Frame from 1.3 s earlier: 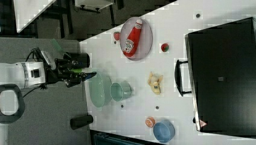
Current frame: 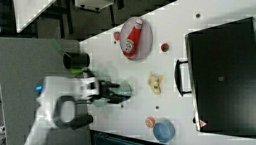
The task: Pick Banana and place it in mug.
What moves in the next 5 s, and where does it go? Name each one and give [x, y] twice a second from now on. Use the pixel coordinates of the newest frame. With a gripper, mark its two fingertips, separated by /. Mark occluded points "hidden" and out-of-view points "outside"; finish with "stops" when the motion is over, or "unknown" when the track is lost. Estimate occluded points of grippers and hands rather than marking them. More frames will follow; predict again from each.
yellow peeled toy banana: [155, 83] [155, 83] [155, 83] [155, 83] [154, 84] [153, 86] [138, 88] [112, 88] [96, 90] [99, 96] [106, 95]
black robot gripper: [120, 86]/[130, 97] [133, 82]/[144, 90] [142, 80]/[154, 86] [148, 79]/[160, 84] [151, 81]/[159, 85] [153, 83]/[158, 86] [139, 85]/[143, 86] [114, 84]/[117, 86] [97, 86]/[100, 88] [100, 94]/[103, 95] [98, 92]/[102, 96]

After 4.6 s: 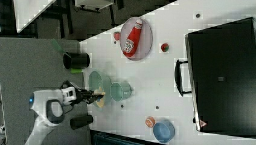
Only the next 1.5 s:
yellow peeled toy banana: [100, 97] [107, 95] [114, 94] [121, 93]
black robot gripper: [101, 95]/[104, 96] [97, 91]/[102, 96] [94, 88]/[100, 96] [91, 84]/[98, 95]

